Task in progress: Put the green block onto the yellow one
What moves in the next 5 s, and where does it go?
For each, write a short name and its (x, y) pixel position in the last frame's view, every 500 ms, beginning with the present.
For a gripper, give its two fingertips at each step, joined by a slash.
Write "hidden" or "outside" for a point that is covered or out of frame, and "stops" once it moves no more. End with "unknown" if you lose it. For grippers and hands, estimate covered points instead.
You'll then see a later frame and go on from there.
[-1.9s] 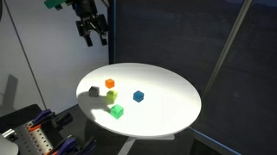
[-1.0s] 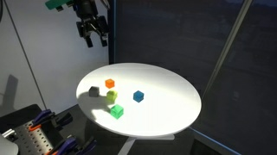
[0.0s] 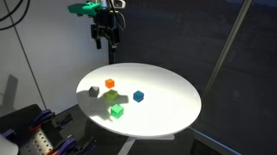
gripper: (112, 53)/(100, 50) (117, 61)/(105, 56) (117, 67)/(106, 61) (117, 72)/(106, 66) (116, 76)/(106, 70) (116, 83)/(105, 76) (120, 87)/(109, 81) (120, 89)/(109, 82) (119, 90)/(109, 83) (121, 94)/(111, 87) (120, 99)/(110, 93)

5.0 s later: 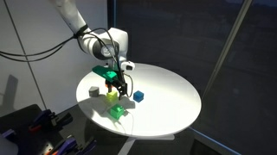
gripper: (120, 99)/(110, 93) (120, 102)/(110, 96) (122, 104)/(112, 97) (123, 107)/(113, 100) (123, 110)/(112, 102) (123, 110)/(113, 103) (123, 110)/(112, 103) (123, 111)/(113, 104) (123, 112)/(113, 105) (122, 113)/(114, 107) (121, 113)/(115, 109)

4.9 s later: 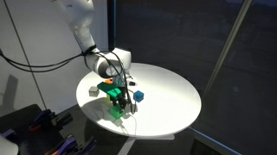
green block: (117, 112) (117, 110) (119, 104) (121, 96) (120, 89) (116, 87) (116, 87) (116, 87) (115, 84) (115, 79) (113, 80)
gripper: (121, 113)/(115, 109) (121, 112)/(115, 108) (123, 106)/(117, 102) (125, 96)/(119, 92) (124, 89)/(118, 86) (120, 87)/(114, 84) (120, 87)/(114, 84) (120, 88)/(113, 85) (120, 86)/(113, 83) (119, 80)/(113, 78) (118, 76)/(112, 74)

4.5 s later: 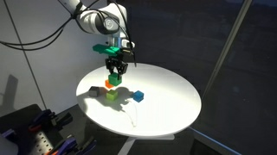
green block: (115, 79) (113, 80) (111, 80) (110, 81) (110, 82) (111, 84) (111, 85) (111, 87) (112, 87) stops
gripper: (119, 80)/(113, 77) (118, 76)/(112, 74) (115, 78)/(108, 77) (114, 82)/(107, 80) (115, 83)/(108, 81) (115, 82)/(109, 81) (115, 85)/(109, 83) (115, 86)/(109, 84) stops

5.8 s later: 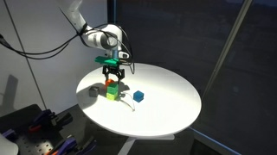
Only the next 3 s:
gripper: (119, 84)/(108, 81) (118, 78)/(107, 75) (114, 74)/(105, 71) (111, 68)/(102, 63) (108, 64)/(100, 59) (107, 59)/(97, 54) (105, 59)/(95, 54)

